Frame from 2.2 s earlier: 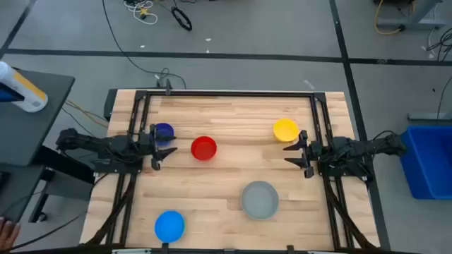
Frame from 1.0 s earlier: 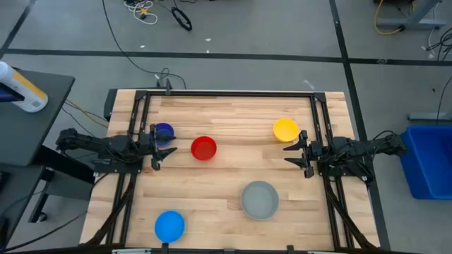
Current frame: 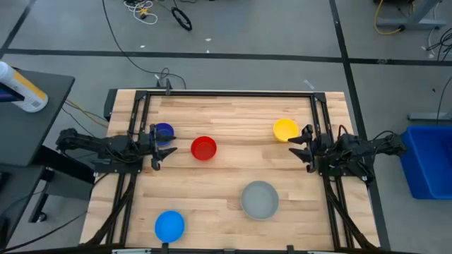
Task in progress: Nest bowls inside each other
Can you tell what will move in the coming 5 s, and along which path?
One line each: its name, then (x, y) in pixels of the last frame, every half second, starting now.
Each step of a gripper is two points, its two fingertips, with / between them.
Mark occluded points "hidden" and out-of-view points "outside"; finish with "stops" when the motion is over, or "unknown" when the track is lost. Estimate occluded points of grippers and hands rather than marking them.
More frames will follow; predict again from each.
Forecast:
yellow bowl: (286, 130) (286, 130) (286, 130) (286, 130) (286, 130) (284, 130) (284, 131) (285, 131) (281, 140) (272, 155) (264, 169)
robot's right gripper: (289, 149)/(288, 140) (290, 150)/(288, 142) (283, 145)/(284, 138) (282, 140)/(285, 134) (281, 141)/(284, 135) (278, 140)/(281, 135) (275, 137)/(278, 133) (279, 140)/(282, 135) (278, 145)/(278, 144) (266, 149)/(266, 149) (262, 173)/(262, 173)

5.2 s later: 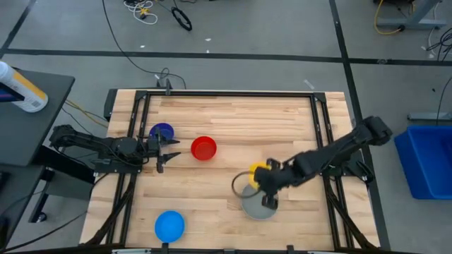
yellow bowl: (261, 175) (260, 184) (259, 194) (258, 203) stops
dark blue bowl: (162, 134) (162, 134) (162, 134) (162, 134) (162, 134) (162, 134) hidden hidden (169, 139) stops
robot's left gripper: (180, 143)/(181, 153) (180, 143)/(181, 153) (180, 143)/(181, 153) (181, 142)/(183, 152) (180, 129)/(185, 137) (170, 131)/(176, 138) (165, 132)/(172, 138) (167, 135)/(174, 141) (174, 133)/(180, 139) (178, 136)/(184, 142) (179, 141)/(185, 147)
robot's right gripper: (260, 188)/(260, 188) (260, 206)/(260, 206) (254, 207)/(256, 199) (249, 193)/(252, 182) (251, 180)/(254, 169) (266, 157)/(273, 146) (289, 151)/(296, 142) (293, 155)/(300, 146) (293, 158)/(300, 150) stops

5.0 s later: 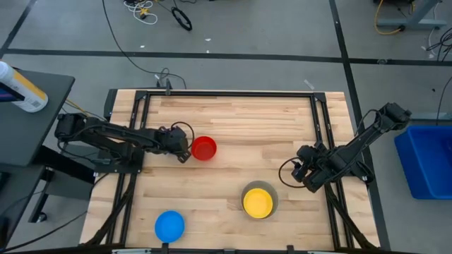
dark blue bowl: (169, 140) (169, 139) (185, 133) (202, 132) (220, 149) (238, 170) (243, 174) (243, 176) stops
robot's left gripper: (179, 141)/(185, 147) (180, 145)/(183, 149) (192, 144)/(192, 144) (206, 139)/(206, 139) (230, 181)/(230, 181) (240, 189)/(240, 189) (241, 189)/(241, 189) (241, 190)/(241, 190) (240, 193)/(240, 193) stops
robot's right gripper: (292, 160)/(299, 153) (292, 161)/(299, 152) (290, 162)/(298, 153) (287, 165)/(294, 157) (288, 160)/(294, 152) (308, 177)/(306, 165) (321, 192)/(314, 180) (370, 236)/(352, 229) (307, 209)/(297, 197) (282, 171)/(277, 160) (294, 160)/(290, 148)

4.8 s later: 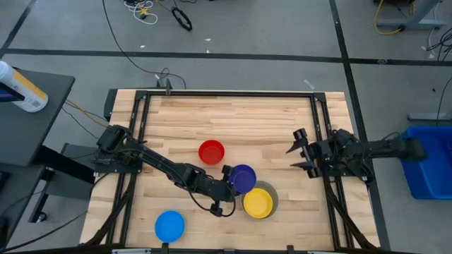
dark blue bowl: (242, 179) (243, 181) (246, 188) (256, 201) stops
red bowl: (211, 152) (211, 152) (211, 152) (211, 152) (211, 152) (211, 152) (212, 152) (213, 151) (220, 154) (236, 172) (246, 193)
robot's left gripper: (239, 194)/(239, 194) (239, 193)/(239, 193) (242, 204)/(242, 204) (253, 214)/(253, 214) (253, 209)/(251, 214) (247, 188)/(244, 200) (221, 159)/(221, 169) (217, 161)/(217, 169) (224, 165)/(224, 165) (237, 191)/(237, 192) (243, 208)/(243, 208)
robot's right gripper: (290, 165)/(286, 153) (285, 151)/(284, 139) (283, 150)/(282, 137) stops

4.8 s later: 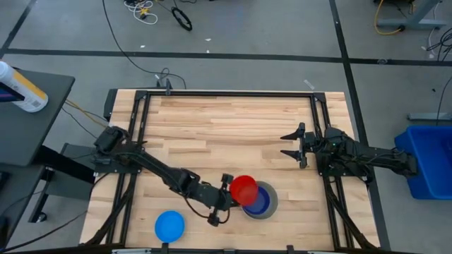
red bowl: (244, 190) (250, 197) (251, 197) (250, 196) stops
light blue bowl: (169, 226) (169, 226) (169, 226) (169, 226) (169, 226) (169, 226) (169, 226) (169, 226) (171, 227) (181, 228) (190, 229)
robot's left gripper: (240, 205)/(240, 205) (246, 211)/(246, 211) (246, 211)/(246, 211) (247, 208)/(247, 208) (249, 202)/(245, 212) (216, 185)/(213, 196) (178, 194)/(176, 205) (174, 203)/(171, 214) (175, 210)/(173, 218) (174, 217)/(174, 218) (195, 213)/(195, 213)

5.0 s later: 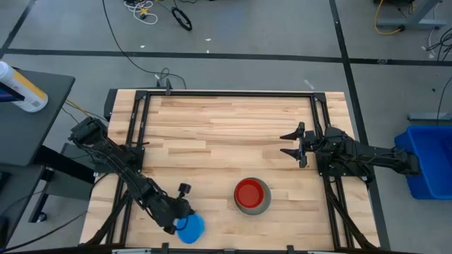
light blue bowl: (190, 229) (199, 210) (189, 172) (190, 170) (190, 168) (213, 180) (236, 187) (241, 189) (243, 191) stops
robot's left gripper: (195, 213)/(195, 213) (198, 195)/(198, 195) (186, 158)/(186, 158) (177, 151)/(177, 151) (184, 153)/(184, 153) (215, 166)/(215, 166) (241, 173)/(241, 173) (250, 177)/(250, 177) stops

